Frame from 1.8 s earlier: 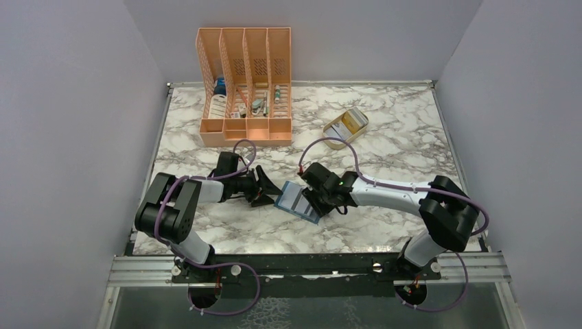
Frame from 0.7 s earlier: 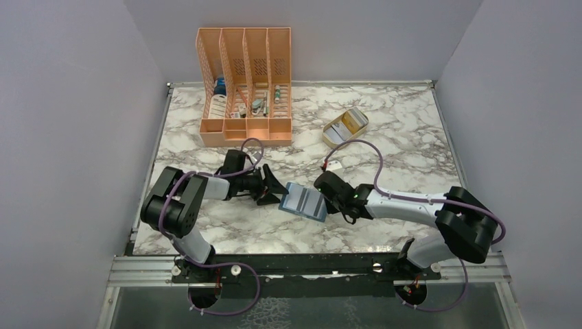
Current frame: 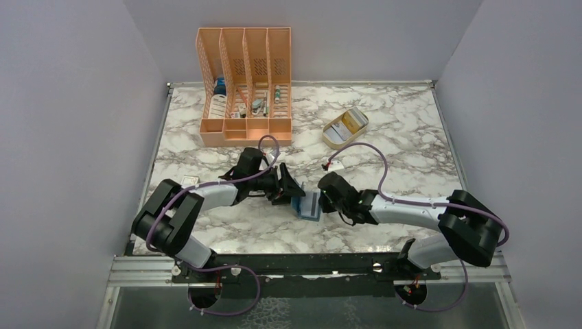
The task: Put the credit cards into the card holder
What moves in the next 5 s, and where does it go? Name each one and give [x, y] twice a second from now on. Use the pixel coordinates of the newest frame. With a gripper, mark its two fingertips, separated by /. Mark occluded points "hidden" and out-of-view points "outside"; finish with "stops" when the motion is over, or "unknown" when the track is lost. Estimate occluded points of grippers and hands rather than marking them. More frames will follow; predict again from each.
robot's left gripper: [297, 200]/[305, 193] [301, 202]/[310, 196] [305, 198]/[313, 194] [306, 200]/[308, 199] [306, 200]/[308, 199] [306, 200]/[308, 199] [308, 197]/[311, 195] [309, 197]/[311, 195] [304, 192]/[309, 191] [298, 197]/[303, 196] [299, 204]/[304, 202]

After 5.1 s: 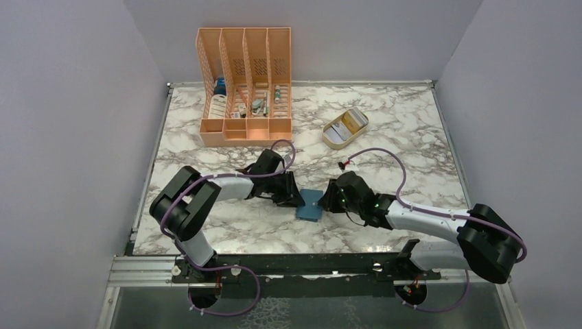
robot's left gripper: [299, 205]/[304, 203] [301, 208]/[305, 206] [302, 209]/[306, 207] [307, 199]/[310, 198] [312, 192]/[315, 191] [313, 197]/[315, 196] stops

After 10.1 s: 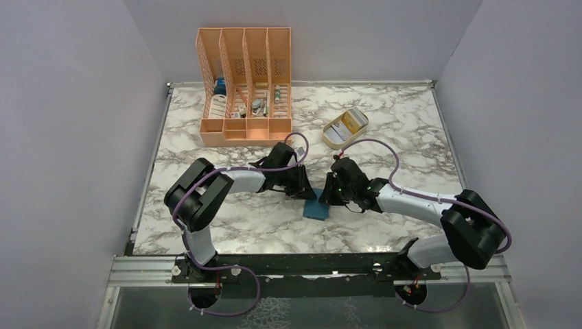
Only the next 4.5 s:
robot's left gripper: [313, 197]/[315, 197] [313, 197]/[315, 197] [313, 197]/[316, 197] [313, 197]/[315, 196] [312, 197]/[315, 196] [312, 197]/[315, 197] [310, 198]/[316, 196] [290, 152]/[313, 152] [265, 152]/[290, 155] [265, 160]/[289, 163]
robot's right gripper: [320, 199]/[323, 200] [321, 198]/[324, 199] [322, 203]/[325, 203] [321, 203]/[324, 203] [322, 203]/[323, 203] [322, 203]/[323, 203] [321, 199]/[325, 199] [326, 163]/[348, 161] [338, 162]/[360, 159] [337, 166]/[359, 164]

